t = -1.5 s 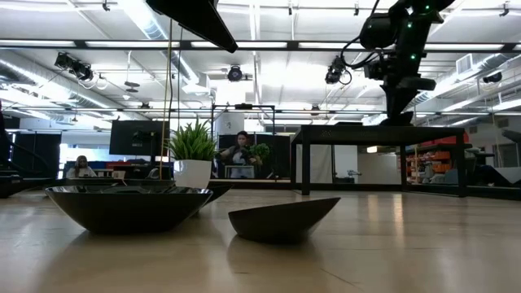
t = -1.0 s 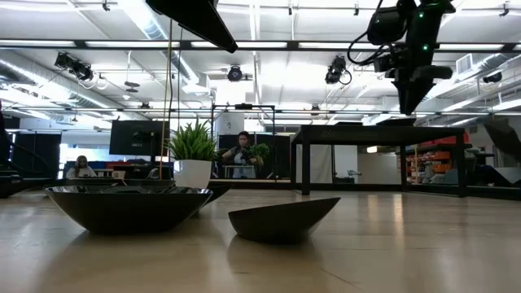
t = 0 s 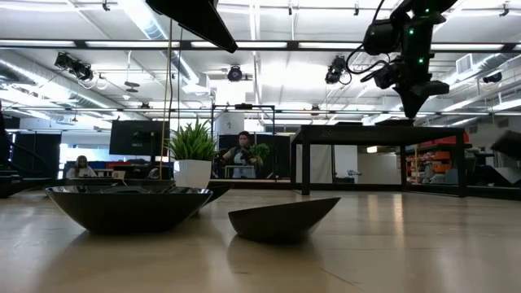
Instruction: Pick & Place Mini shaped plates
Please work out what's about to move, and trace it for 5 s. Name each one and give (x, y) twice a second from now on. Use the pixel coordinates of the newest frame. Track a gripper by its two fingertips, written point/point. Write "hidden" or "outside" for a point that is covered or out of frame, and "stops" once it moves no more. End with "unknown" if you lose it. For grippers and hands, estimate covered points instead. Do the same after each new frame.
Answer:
black teardrop-shaped mini plate: (282, 221) (282, 221) (282, 221) (282, 221) (282, 221) (282, 221) (282, 221) (282, 221) (282, 221) (282, 221) (266, 218)
robot's left gripper: (235, 50)/(230, 46) (235, 50)/(230, 46) (241, 47)/(237, 42) (241, 47)/(237, 42) (241, 47)/(237, 42) (203, 60)/(196, 60) (128, 41)/(115, 40) (122, 17)/(113, 9) outside outside outside
robot's right gripper: (411, 118)/(409, 116) (415, 113)/(416, 111) (410, 117)/(410, 117) (402, 125)/(402, 125) (391, 109)/(391, 109) (340, 68)/(340, 68) (286, 25)/(286, 27) outside/(286, 42) outside/(225, 2) (245, 64)/(269, 158) (294, 179)/(303, 207)

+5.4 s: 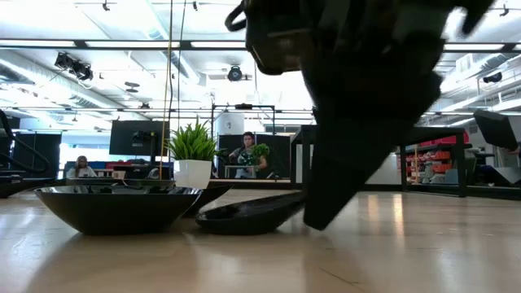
black teardrop-shaped mini plate: (251, 215) (242, 209) (245, 208) (245, 208) (245, 208) (248, 209) (258, 198) (278, 128) (299, 63) (308, 95) (311, 108)
black pointed mini plate: (187, 200) (186, 200) (186, 200) (186, 200) (186, 200) (182, 200) (177, 200) stops
robot's right gripper: (312, 222)/(319, 220) (262, 192)/(276, 187) (263, 92)/(279, 101) (243, 167)/(268, 171) (257, 188)/(275, 189) (262, 210)/(275, 210) (267, 209)/(269, 209) (296, 120)/(296, 120) (304, 59)/(305, 59) (318, 93)/(318, 93) (319, 113)/(319, 113)

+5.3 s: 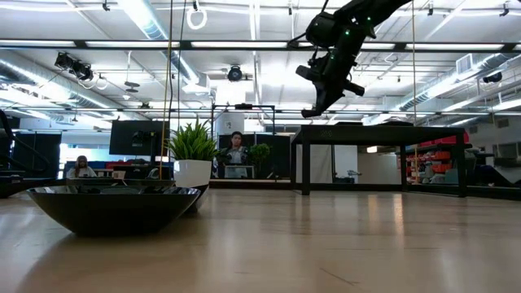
black teardrop-shaped mini plate: (311, 113) (311, 120) (311, 124) (310, 123) (312, 123) (314, 124) stops
robot's right gripper: (317, 113)/(317, 113) (318, 123)/(318, 123) (317, 125)/(318, 125) (314, 122)/(315, 122) (319, 123)/(319, 124) (319, 124)/(321, 124) (312, 120)/(319, 122) (316, 123)/(318, 123) (314, 121)/(317, 122) (316, 119)/(319, 120) (319, 121)/(320, 121)

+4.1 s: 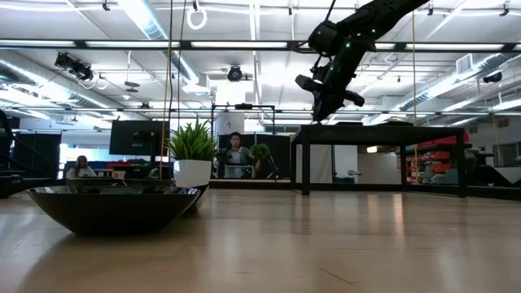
robot's left gripper: outside outside outside outside outside outside outside (34, 40)/(14, 32) (91, 129)/(81, 140) (154, 170)/(148, 179) (153, 177)/(149, 185)
robot's right gripper: (314, 120)/(317, 120) (317, 120)/(319, 121) (319, 121)/(320, 121) (318, 121)/(319, 121) (318, 122)/(321, 123) (310, 115)/(311, 115) (267, 66)/(268, 66) outside outside outside outside

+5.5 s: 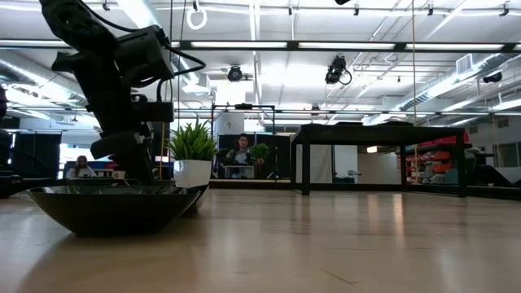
black squarish mini plate: hidden (167, 182) (184, 124) (200, 92) (212, 87) (225, 85) (237, 92) (337, 95) (394, 60) (391, 80) (384, 106)
robot's left gripper: (150, 181)/(149, 183) (149, 180)/(149, 180) (160, 108)/(159, 108) (172, 63)/(172, 63) (180, 62)/(179, 61) (185, 57)/(184, 57) (208, 51)/(199, 41) (162, 65)/(150, 59) (171, 81)/(164, 75) (174, 81)/(168, 74) (189, 80)/(185, 74)
robot's right gripper: outside outside outside outside/(225, 2) (215, 34)/(214, 46) (218, 51)/(218, 54) (228, 61)/(227, 61) (369, 56)/(369, 56) (419, 35)/(419, 35) (403, 92)/(403, 92) (387, 102)/(387, 102)

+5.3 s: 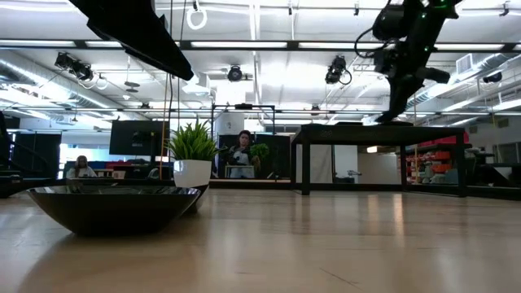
black squarish mini plate: (390, 115) (394, 120) (394, 118) (394, 117) (395, 119) (395, 122) stops
robot's left gripper: (192, 78)/(188, 72) (192, 77)/(189, 71) (192, 77)/(189, 71) (201, 72)/(198, 66) (201, 72)/(198, 66) (201, 72)/(198, 66) (201, 72)/(198, 66) (205, 69)/(202, 63) stops
robot's right gripper: (392, 110)/(392, 110) (395, 114)/(394, 114) (406, 115)/(401, 114) (414, 114)/(413, 113) (414, 114)/(411, 112) (416, 114)/(409, 110) (393, 110)/(391, 106) (387, 132)/(387, 132) (398, 121)/(398, 121) (390, 123)/(390, 123) (392, 121)/(392, 121)

